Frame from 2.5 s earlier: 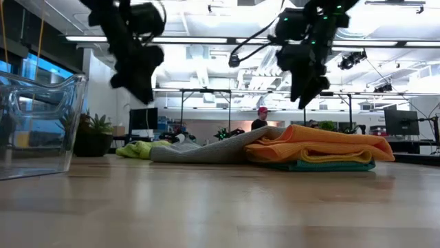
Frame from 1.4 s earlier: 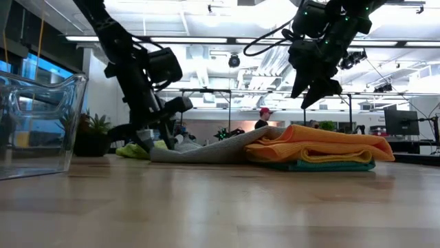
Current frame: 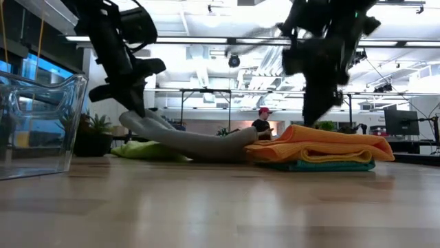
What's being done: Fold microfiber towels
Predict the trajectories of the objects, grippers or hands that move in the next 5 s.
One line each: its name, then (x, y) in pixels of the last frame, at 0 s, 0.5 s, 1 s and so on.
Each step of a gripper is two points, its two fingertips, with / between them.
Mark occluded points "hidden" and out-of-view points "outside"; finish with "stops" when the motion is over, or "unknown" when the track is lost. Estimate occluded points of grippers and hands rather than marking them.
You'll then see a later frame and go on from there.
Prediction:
gray microfiber towel: (189, 140) (184, 141) (179, 143) (174, 144) (173, 144) (173, 145) (196, 149) (219, 154) (238, 157) (241, 159) (243, 159)
orange microfiber towel: (320, 143) (328, 144) (336, 145) (344, 146) (346, 146) stops
golden yellow microfiber towel: (315, 155) (323, 154) (330, 154) (338, 153) stops
teal microfiber towel: (317, 165) (325, 163) (333, 161) (342, 159) stops
robot's left gripper: (142, 118)/(142, 118) (141, 119)/(141, 119) (141, 119)/(142, 119) (140, 119)/(140, 119) (137, 121)/(137, 121) (137, 120)/(137, 120) (136, 121)/(136, 121) (150, 150)/(150, 150) (158, 159)/(158, 159) (143, 156)/(150, 155) (164, 110)/(172, 105)
robot's right gripper: (306, 119)/(308, 126) (301, 169)/(302, 169) (321, 164)/(321, 164) (328, 160)/(328, 160) (312, 125)/(314, 125) (244, 144)/(244, 144) (240, 167)/(240, 167) (285, 166)/(285, 166) (300, 167)/(300, 167) (300, 166)/(300, 166) (289, 129)/(289, 129)

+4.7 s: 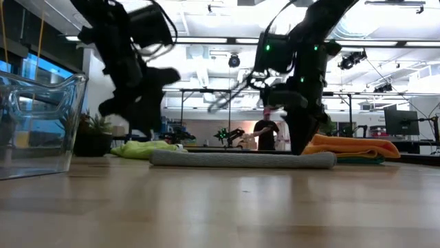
gray microfiber towel: (243, 159) (243, 159) (243, 159) (243, 159) (243, 159) (243, 159) (243, 159) (239, 158) (234, 156) stops
robot's left gripper: (150, 139)/(158, 136) (172, 108)/(180, 102) (178, 134)/(188, 130) (180, 153)/(190, 151) (183, 152)/(189, 151) (181, 161)/(187, 160) (186, 157)/(188, 157) (186, 141)/(186, 141) (190, 135)/(191, 135) stops
robot's right gripper: (297, 157)/(297, 157) (299, 122)/(301, 123) (298, 122)/(307, 125) (298, 122)/(307, 125) (297, 122)/(306, 125) (297, 122)/(306, 125) (296, 121)/(305, 125) (318, 126)/(326, 128) (308, 132)/(319, 138) (304, 154)/(315, 159) (308, 157)/(314, 159)

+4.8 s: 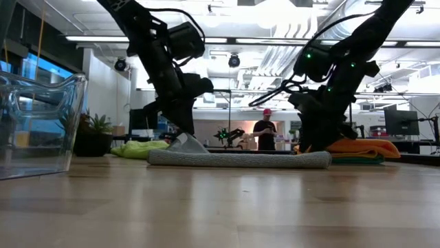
gray microfiber towel: (234, 156) (234, 156) (234, 156) (227, 148) (224, 147) (225, 152) (226, 157) stops
robot's left gripper: (192, 135)/(192, 135) (192, 135)/(192, 135) (191, 135)/(191, 135) (179, 117)/(179, 117) (170, 121)/(170, 121) (171, 120)/(171, 120) (168, 119)/(172, 119) (167, 113)/(176, 111) (187, 76)/(193, 64) (180, 64)/(183, 49) (178, 69)/(182, 55)
robot's right gripper: (302, 154)/(310, 158) (305, 157)/(311, 159) (307, 158)/(307, 158) (301, 135)/(301, 135) (290, 132)/(290, 132) (294, 139)/(294, 139) (290, 136)/(301, 142) (287, 134)/(299, 141) (296, 115)/(308, 122) (292, 150)/(308, 156) (286, 161)/(303, 166)

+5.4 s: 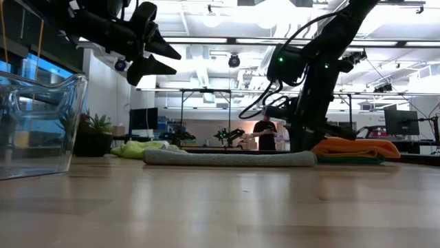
gray microfiber towel: (230, 158) (255, 159) (269, 154) (248, 148) (234, 149) (233, 150) (231, 156) stops
robot's left gripper: (177, 72)/(181, 59) (176, 73)/(181, 60) (176, 74)/(181, 61) (174, 77)/(180, 64) (173, 78)/(179, 65) (173, 79)/(178, 66) (173, 79)/(178, 66) (172, 81)/(177, 68) (176, 74)/(179, 60) (162, 20)/outside (147, 16)/outside
robot's right gripper: (296, 171)/(297, 171) (321, 165)/(321, 165) (323, 132)/(323, 132) (261, 114)/(261, 114) (231, 126)/(231, 126) (227, 129)/(230, 133) (204, 83)/(214, 107) (257, 118)/(279, 133) (268, 125)/(292, 138) (263, 121)/(288, 137) (254, 153)/(278, 166)

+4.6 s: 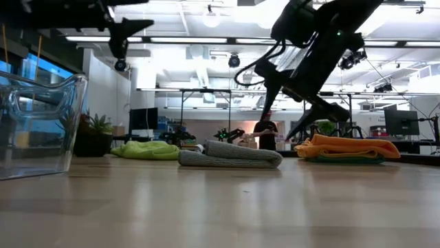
gray microfiber towel: (231, 156) (231, 155) (231, 155) (230, 153) (278, 128) (291, 114) (326, 114) (339, 122) (340, 129) (343, 134) (343, 134)
robot's left gripper: (155, 21)/(150, 1) (148, 17)/outside (150, 29)/(146, 10) (150, 35)/(148, 17) (151, 38)/(149, 19) (151, 37)/(149, 19) (151, 38)/(150, 20) (151, 39)/(150, 21) (151, 39)/(150, 21) (151, 39)/(150, 21) (153, 52)/(157, 38)
robot's right gripper: (262, 124)/(286, 140) (249, 155)/(273, 168) (249, 159)/(265, 167) (259, 147)/(259, 147) (287, 102)/(287, 102) (294, 89)/(294, 89) (342, 102)/(342, 102) (353, 114)/(353, 114) (356, 127)/(356, 127) (357, 125)/(370, 121) (313, 78)/(330, 82)

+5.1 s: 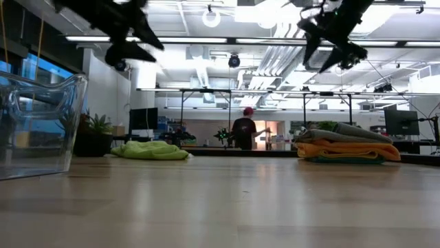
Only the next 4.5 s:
lime green microfiber towel: (150, 151) (150, 151) (150, 151) (150, 151) (153, 152) (190, 157) stops
robot's left gripper: (156, 61)/(163, 50) (158, 123)/(168, 122) (147, 124)/(157, 124) (163, 140)/(164, 140) (166, 160)/(166, 160) (177, 166)/(177, 166) (177, 129)/(177, 129) (173, 25)/(173, 25) (167, 14)/(167, 14) (166, 13)/(166, 13)
robot's right gripper: (304, 68)/(319, 74) (293, 69)/(309, 77) (289, 82)/(304, 88) (287, 83)/(303, 90) (285, 82)/(301, 89) (285, 82)/(300, 89) (259, 112)/(276, 123) (243, 153)/(263, 163) (233, 161)/(250, 169) (245, 166)/(248, 167)

